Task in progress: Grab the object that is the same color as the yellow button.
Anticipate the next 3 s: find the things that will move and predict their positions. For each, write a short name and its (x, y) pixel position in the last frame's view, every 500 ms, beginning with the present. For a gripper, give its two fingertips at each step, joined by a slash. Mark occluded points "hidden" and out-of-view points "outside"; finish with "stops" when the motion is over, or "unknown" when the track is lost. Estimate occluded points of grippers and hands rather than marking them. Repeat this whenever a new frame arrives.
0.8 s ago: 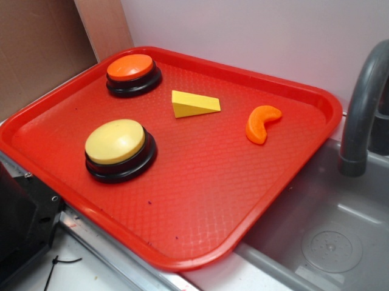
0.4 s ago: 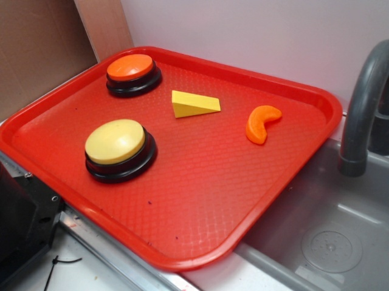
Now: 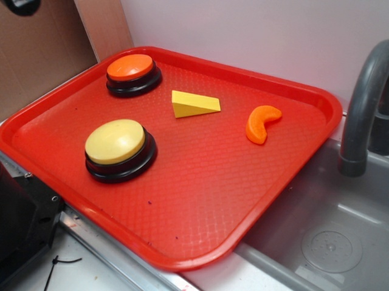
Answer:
yellow cheese wedge: (194, 104) (194, 104) (194, 104) (194, 104) (194, 104) (161, 71) (128, 37)
robot's right gripper: outside/(41, 10) (91, 17)/(103, 41) (146, 57)/(157, 81) (173, 85)/(183, 111) (181, 98)/(189, 121) (178, 105)/(185, 122) (122, 52)/(136, 61)

